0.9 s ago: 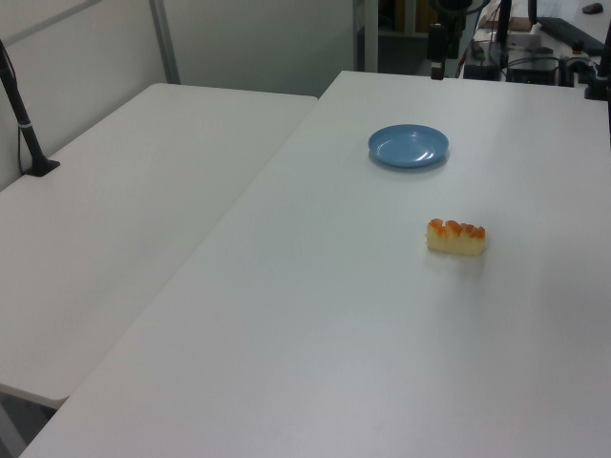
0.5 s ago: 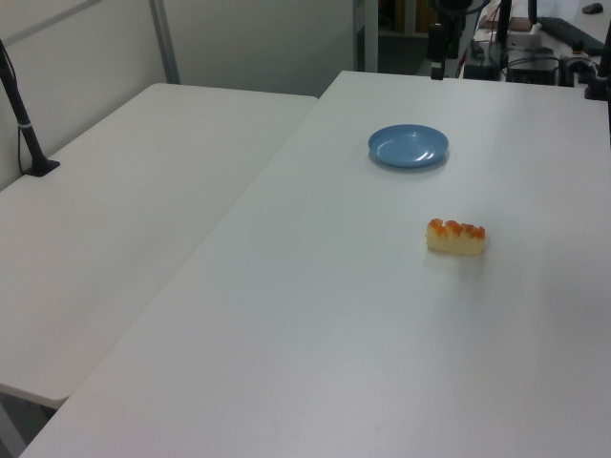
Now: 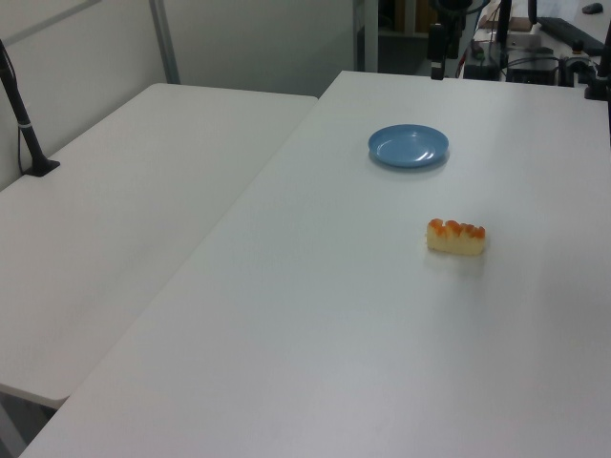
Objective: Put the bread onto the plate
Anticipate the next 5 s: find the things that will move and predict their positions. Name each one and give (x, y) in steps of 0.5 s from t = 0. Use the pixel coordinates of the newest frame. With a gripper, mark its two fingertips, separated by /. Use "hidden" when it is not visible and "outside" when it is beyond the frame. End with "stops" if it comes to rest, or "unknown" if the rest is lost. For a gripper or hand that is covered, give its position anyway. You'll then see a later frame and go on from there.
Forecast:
yellow bread with orange crust: (455, 238) (455, 238) (455, 238) (455, 238) (456, 238) (443, 206) (426, 148) (417, 123) (411, 129) (407, 139) (405, 146)
gripper: (451, 60)/(437, 80) (447, 98)/(437, 120) (445, 165)/(439, 190) (457, 212)/(451, 239) (461, 227)/(456, 250) (450, 217)/(448, 225) (423, 127)/(420, 134) (422, 121)/(421, 127) (416, 126)/(414, 135) (410, 136)/(408, 148) (411, 129)/(406, 149)

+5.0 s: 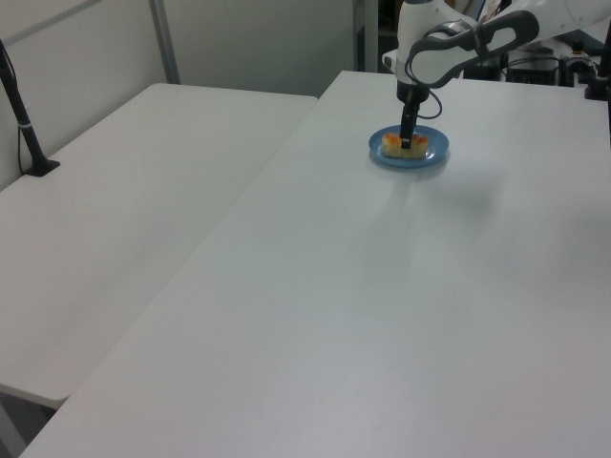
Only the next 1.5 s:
gripper: (411, 127)/(405, 148) (396, 86)/(383, 104) (423, 63)/(407, 81) (453, 63)/(439, 82)

